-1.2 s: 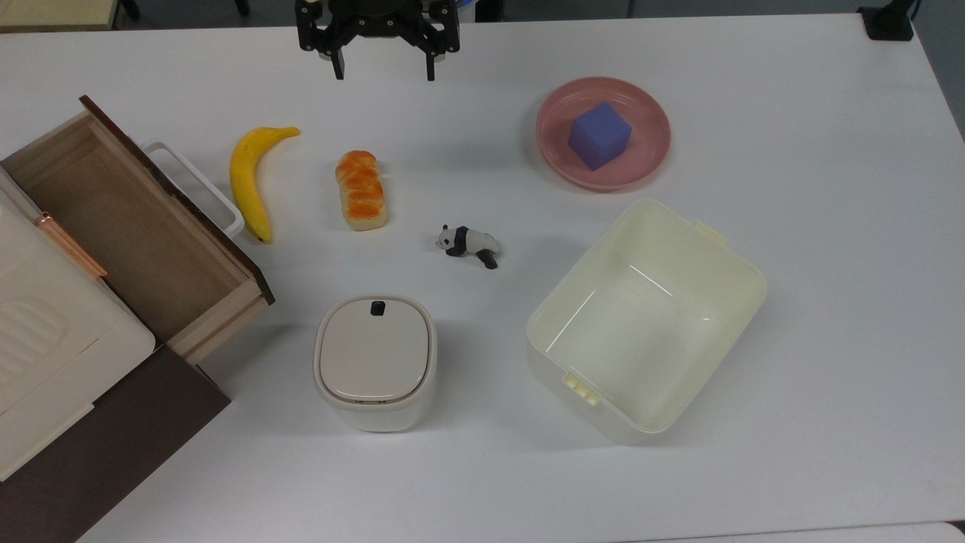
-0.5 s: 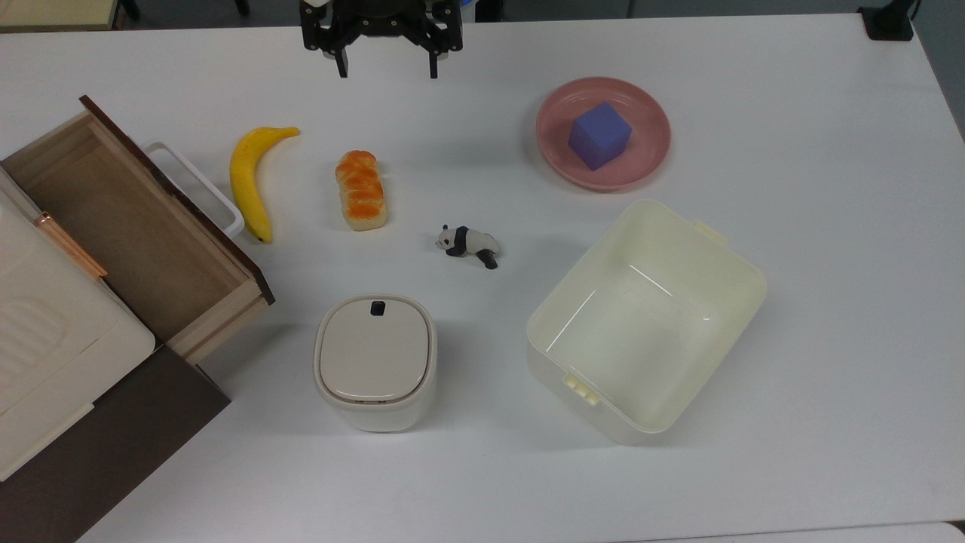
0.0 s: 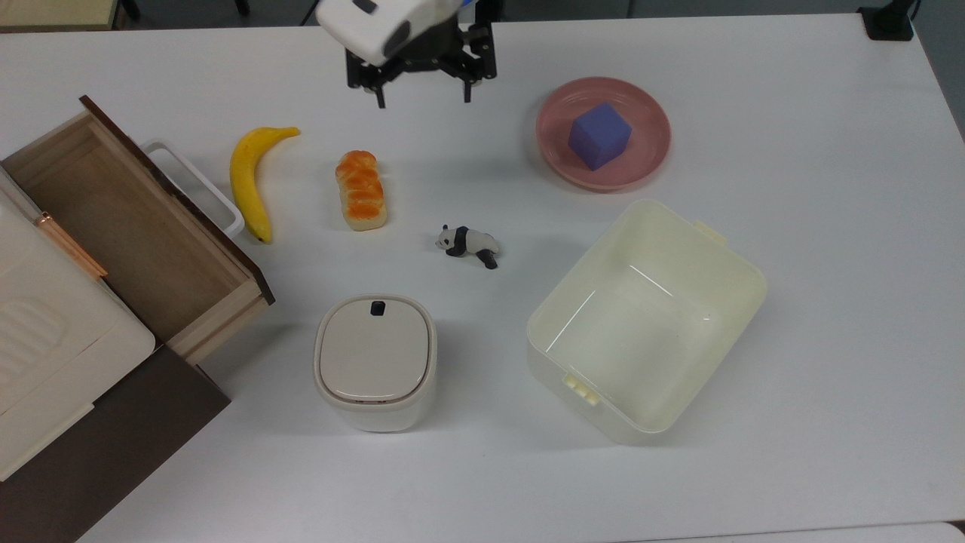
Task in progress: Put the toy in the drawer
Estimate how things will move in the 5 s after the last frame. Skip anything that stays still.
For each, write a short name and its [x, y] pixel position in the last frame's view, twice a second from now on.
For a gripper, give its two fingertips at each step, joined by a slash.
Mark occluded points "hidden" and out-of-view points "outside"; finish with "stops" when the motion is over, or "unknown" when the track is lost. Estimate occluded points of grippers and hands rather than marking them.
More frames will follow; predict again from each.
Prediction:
toy panda: [469, 244] [469, 244] [469, 244] [469, 244] [469, 245] [469, 249] [469, 249] [471, 249] [455, 235] [359, 195] [234, 182]
gripper: [383, 102]/[461, 97] [411, 151]/[479, 125] [429, 229]/[485, 199] [448, 250]/[487, 224] [458, 246]/[475, 234] [451, 240]/[467, 230] [436, 250]/[480, 221] [450, 255]/[474, 238] [447, 249]/[469, 235] [350, 195]/[381, 186] [183, 165]/[221, 161]

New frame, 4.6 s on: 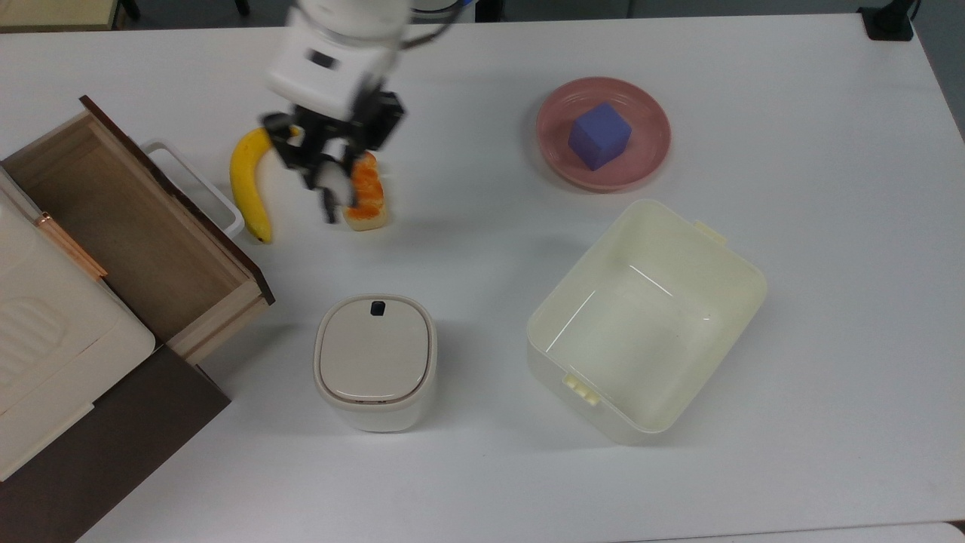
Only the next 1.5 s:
toy panda: [332, 184] [208, 181] [149, 210] [133, 258]
gripper: [314, 184]/[346, 177] [163, 168]/[202, 165] [126, 190]/[167, 189] [105, 190]/[191, 186]

